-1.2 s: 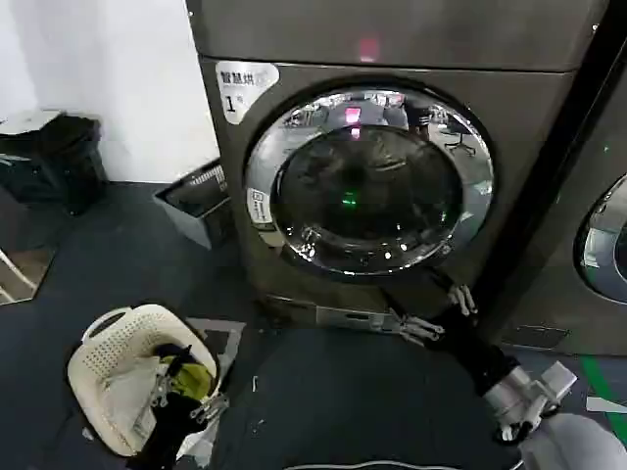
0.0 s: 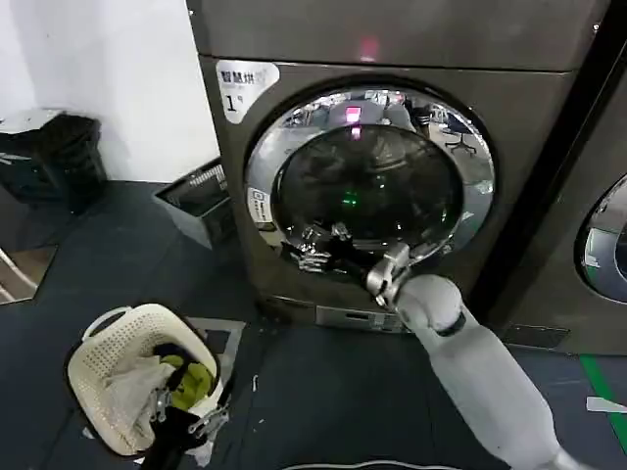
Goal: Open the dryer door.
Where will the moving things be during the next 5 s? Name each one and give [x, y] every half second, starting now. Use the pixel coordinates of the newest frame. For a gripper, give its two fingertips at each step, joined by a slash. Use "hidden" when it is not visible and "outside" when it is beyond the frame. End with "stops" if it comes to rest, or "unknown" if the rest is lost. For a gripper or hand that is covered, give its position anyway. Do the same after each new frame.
round chrome-rimmed dryer door: [369, 182] [369, 182] [369, 184] [368, 193] [370, 209] [376, 227] [382, 243] [386, 250] [389, 253] [434, 293] [490, 303]
left gripper: [189, 357]/[235, 372] [192, 357]/[238, 369] [181, 355]/[227, 363] [156, 336]/[200, 343] [151, 308]/[191, 317] [162, 282]/[197, 292] [183, 260]/[213, 274] [241, 262]/[264, 282] [289, 278]/[307, 311] [344, 297]/[364, 334] [398, 292]/[418, 331]
right gripper: [281, 244]/[313, 221] [260, 233]/[291, 210] [247, 235]/[277, 210] [251, 263]/[273, 227] [270, 307]/[278, 264] [295, 352]/[289, 312] [326, 385]/[312, 344] [391, 360]/[392, 312] [478, 312]/[501, 273] outside outside

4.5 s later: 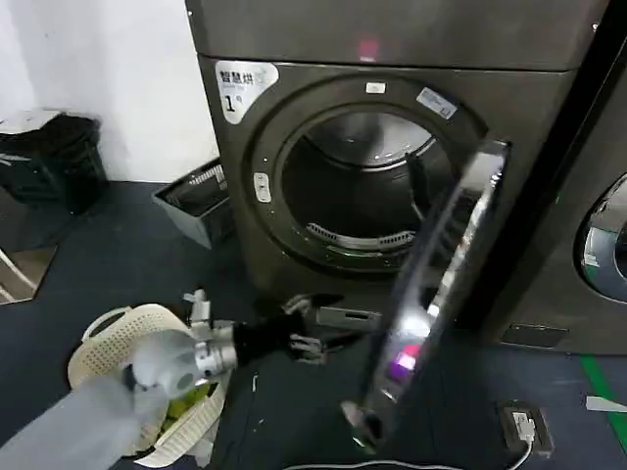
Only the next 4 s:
round chrome-rimmed dryer door: [434, 293] [490, 303] [547, 312] [570, 310] [591, 307] stops
left gripper: [344, 297]/[364, 334] [398, 292]/[418, 331] [452, 287]/[472, 328] [460, 254]/[486, 292] [460, 218]/[491, 254] [382, 215]/[421, 246] [276, 253]/[304, 282] [172, 311]/[188, 346] [126, 350]/[134, 390]

